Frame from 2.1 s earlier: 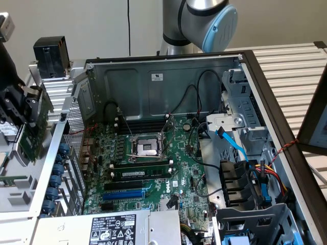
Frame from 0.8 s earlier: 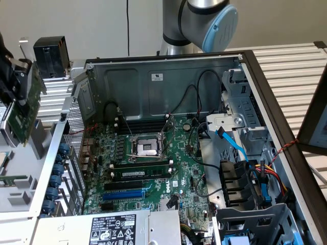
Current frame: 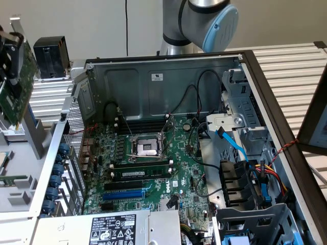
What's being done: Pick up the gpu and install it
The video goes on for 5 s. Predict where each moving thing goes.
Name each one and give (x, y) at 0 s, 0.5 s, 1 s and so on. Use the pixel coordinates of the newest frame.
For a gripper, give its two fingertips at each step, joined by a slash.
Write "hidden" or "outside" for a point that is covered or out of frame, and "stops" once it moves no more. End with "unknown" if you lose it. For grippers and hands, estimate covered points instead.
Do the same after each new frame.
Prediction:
green graphics card with black fan: (17, 83) (19, 80) (20, 77) (22, 73) (23, 70) (32, 66) (43, 62) (51, 59) (58, 56) (65, 54) (72, 51)
black two-finger gripper: (10, 91)/(17, 92) (12, 87)/(19, 88) (14, 83)/(21, 84) (15, 79)/(23, 80) (17, 75)/(25, 76) (27, 71)/(35, 72) (38, 68)/(46, 69) (46, 65)/(55, 65) (54, 61)/(62, 62) (61, 59)/(69, 60) (68, 56)/(77, 57)

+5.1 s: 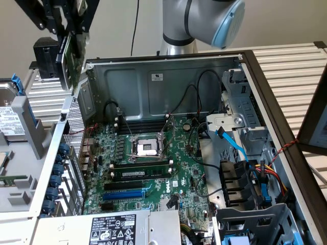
green graphics card with black fan: (73, 50) (81, 46) (90, 42) (98, 38) (107, 36) (114, 35) (123, 36) (128, 36) stops
black two-finger gripper: (69, 56)/(78, 56) (78, 51)/(87, 52) (86, 47)/(95, 48) (94, 44)/(104, 44) (103, 41)/(113, 41) (111, 41)/(121, 41) (118, 41)/(129, 41) (122, 40)/(134, 41) stops

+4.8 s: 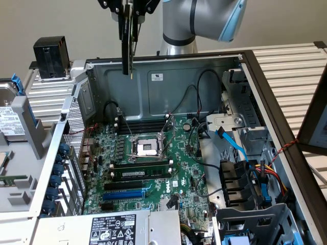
green graphics card with black fan: (129, 36) (128, 36) (127, 37) (127, 37) (126, 38) (125, 38) stops
black two-finger gripper: (123, 40)/(135, 41) (122, 41)/(134, 41) (121, 42)/(133, 41) (120, 43)/(132, 42) (119, 44)/(132, 43) (119, 46)/(131, 43) (118, 47)/(129, 44) (117, 48)/(128, 44) stops

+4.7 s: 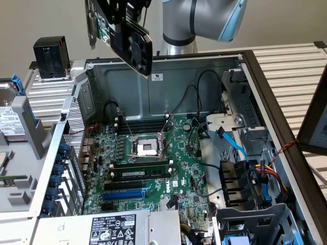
green graphics card with black fan: (123, 39) (122, 38) (121, 38) (120, 39) (120, 40) (119, 42) (119, 44) (119, 45) (119, 46) stops
black two-finger gripper: (118, 49)/(127, 45) (118, 49)/(126, 44) (119, 49)/(126, 44) (120, 50)/(126, 45) (121, 52)/(127, 47) (123, 53)/(127, 48) (124, 55)/(128, 50) (126, 56)/(128, 51) (127, 57)/(129, 51) stops

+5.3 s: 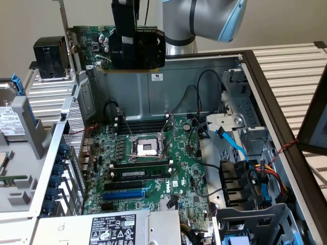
green graphics card with black fan: (119, 48) (118, 51) (118, 53) (118, 55) (119, 58) (119, 60) (119, 62) (120, 66) (120, 70) (120, 74) (121, 78)
black two-finger gripper: (129, 59)/(129, 54) (129, 61)/(129, 56) (129, 64)/(129, 58) (130, 66)/(130, 60) (130, 68)/(130, 62) (130, 70)/(130, 65) (131, 72)/(130, 67) (131, 76)/(130, 71) (131, 80)/(130, 75) (131, 84)/(130, 78) (131, 88)/(130, 82)

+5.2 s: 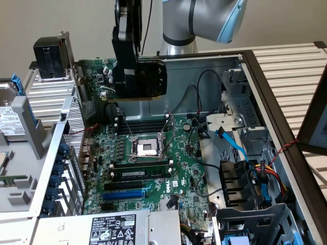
green graphics card with black fan: (121, 80) (120, 83) (119, 87) (119, 92) (119, 94) (119, 97) (119, 101) (119, 106) (119, 110) (119, 116) (120, 119)
black two-finger gripper: (131, 89)/(130, 84) (129, 92)/(128, 86) (127, 95)/(127, 90) (128, 101)/(127, 95) (128, 103)/(128, 97) (128, 105)/(128, 100) (128, 110)/(128, 104) (128, 114)/(128, 109) (128, 118)/(128, 113) (129, 125)/(128, 120) (129, 128)/(128, 123)

